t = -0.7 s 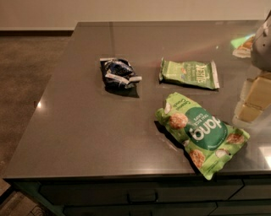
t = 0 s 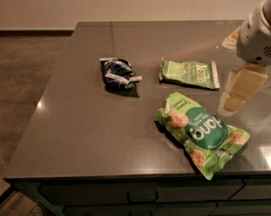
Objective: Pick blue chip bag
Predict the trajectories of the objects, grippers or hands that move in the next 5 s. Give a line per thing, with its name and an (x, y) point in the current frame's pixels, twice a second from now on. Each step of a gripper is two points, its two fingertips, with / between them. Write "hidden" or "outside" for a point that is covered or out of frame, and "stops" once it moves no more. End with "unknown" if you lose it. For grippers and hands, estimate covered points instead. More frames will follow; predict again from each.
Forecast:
blue chip bag: (120, 74) (120, 74) (120, 74) (120, 74) (120, 74) (120, 74) (120, 74) (120, 74) (121, 73) (123, 72) (127, 62)
robot gripper: (224, 113)/(224, 44) (193, 98)/(197, 35) (164, 88)/(171, 32) (141, 86)/(149, 37) (126, 87)/(134, 44) (117, 89)/(125, 51) (116, 91)/(123, 55) (117, 90)/(124, 57) (120, 86)/(125, 64) (124, 79)/(126, 69) (128, 67)/(130, 59)

